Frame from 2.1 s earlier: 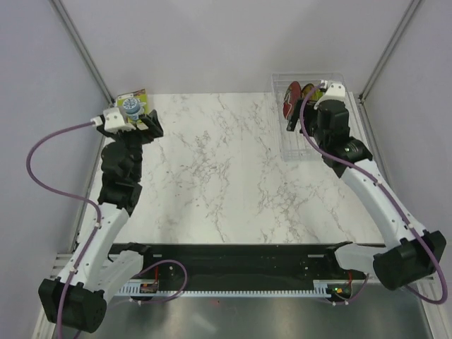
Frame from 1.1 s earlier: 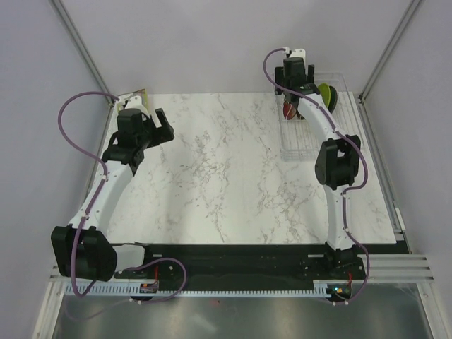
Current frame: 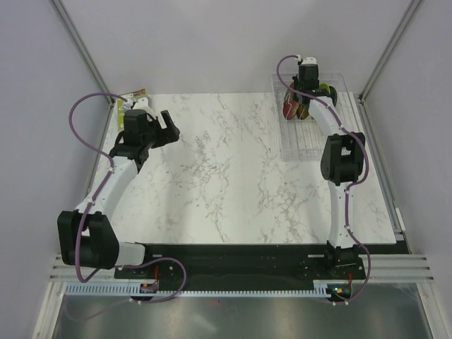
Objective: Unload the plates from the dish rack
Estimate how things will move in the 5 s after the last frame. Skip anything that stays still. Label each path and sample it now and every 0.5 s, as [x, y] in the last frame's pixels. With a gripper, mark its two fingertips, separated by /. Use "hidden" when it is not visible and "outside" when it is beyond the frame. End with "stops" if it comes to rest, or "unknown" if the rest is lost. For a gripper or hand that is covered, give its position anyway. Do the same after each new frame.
red floral plate: [292, 100] [290, 99] hidden [236, 134] [210, 148] [202, 155] [186, 168] [185, 176] stops
robot's left gripper: [158, 136]/[178, 131] [161, 138]/[182, 132] [176, 141]/[194, 135] [189, 146]/[201, 140] [194, 152]/[200, 148] [193, 154]/[193, 154] [173, 167]/[174, 167] [172, 174]/[172, 174] [162, 179]/[169, 172] [150, 172]/[158, 165] [150, 167]/[158, 160]
robot's right gripper: [301, 95]/[301, 95] [300, 85]/[300, 85] [302, 71]/[302, 71] [248, 131]/[249, 131] [218, 144]/[219, 144] [216, 146]/[228, 146] [261, 122]/[277, 124] [284, 105]/[302, 108] [300, 100]/[319, 104] [305, 94]/[321, 96] [313, 98]/[314, 98]

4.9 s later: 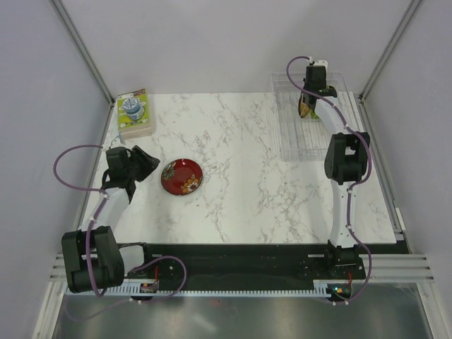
yellow patterned plate: [306, 101] hidden [272, 97] [211, 148] [193, 157] [183, 161] [181, 172] [183, 177] stops
robot's left gripper: [150, 167]/[158, 160] [150, 165]/[162, 155] [166, 154]/[176, 146] [182, 159]/[189, 152] [191, 155]/[191, 155] [173, 162]/[174, 161] [173, 175]/[174, 175] [163, 181]/[177, 168] [156, 159]/[170, 148] [159, 160]/[173, 149] [160, 159]/[174, 148]
robot's right gripper: [313, 98]/[314, 98] [315, 84]/[316, 84] [269, 109]/[271, 109] [221, 147]/[222, 147] [208, 154]/[212, 155] [246, 134]/[260, 136] [261, 139]/[277, 141] [290, 108]/[313, 110] [318, 99]/[336, 102] [322, 96]/[334, 97] [330, 100]/[330, 100]

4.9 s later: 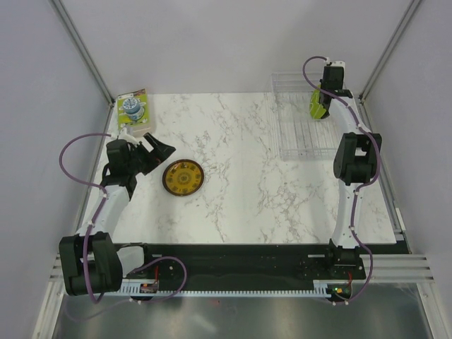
lime green plate: [319, 101] hidden [313, 76] [251, 137] [225, 150] [213, 155] [186, 169] [183, 176] stops
robot's left gripper: [159, 159]/[173, 148] [160, 159]/[174, 148] [167, 154]/[181, 146] [197, 158]/[206, 155] [206, 160]/[214, 157] [204, 158]/[204, 158] [174, 172]/[175, 172] [167, 185]/[179, 175] [157, 179]/[175, 167] [157, 174]/[175, 163] [172, 158]/[188, 151]
robot's right gripper: [330, 100]/[330, 100] [330, 91]/[330, 91] [327, 81]/[327, 81] [266, 140]/[266, 140] [240, 155]/[240, 155] [233, 157]/[245, 160] [255, 149]/[273, 152] [263, 152]/[282, 154] [295, 123]/[318, 127] [326, 104]/[351, 110] [331, 98]/[347, 101]

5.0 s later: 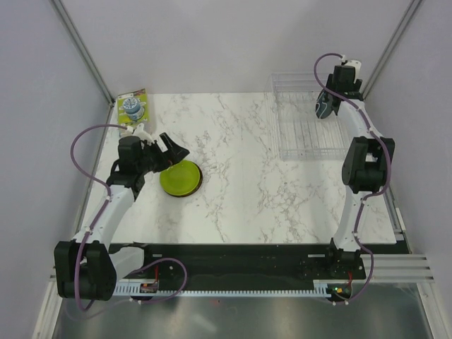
dark teal plate: [326, 102] [326, 102] [326, 102] hidden hidden [280, 109] [259, 128] [233, 147] [215, 162] [200, 168] [183, 169]
robot's left gripper: [171, 159]/[187, 151] [175, 158]/[190, 151] [176, 158]/[191, 150] [176, 158]/[192, 151] [177, 158]/[192, 151] [185, 153]/[197, 147] [192, 156]/[202, 153] [199, 159]/[207, 158] [203, 157]/[204, 156] [190, 162]/[191, 162] [171, 167]/[172, 166]
robot's right gripper: [332, 97]/[348, 100] [331, 96]/[340, 96] [335, 97]/[337, 97] [333, 97]/[334, 97] [344, 80]/[346, 80] [305, 91]/[307, 91] [269, 136]/[270, 136] [243, 148]/[244, 149] [228, 158]/[229, 159] [232, 150]/[243, 152] [247, 150]/[258, 152]

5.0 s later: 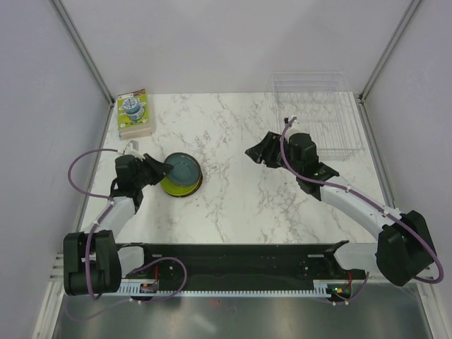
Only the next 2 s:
robot's left gripper: [170, 167]/[171, 166] [170, 174]/[171, 173] [164, 179]/[177, 167] [158, 170]/[173, 159] [157, 175]/[173, 163]
robot's right gripper: [247, 151]/[258, 153] [246, 158]/[257, 160] [246, 159]/[257, 161] [257, 163]/[271, 163] [260, 164]/[274, 163]

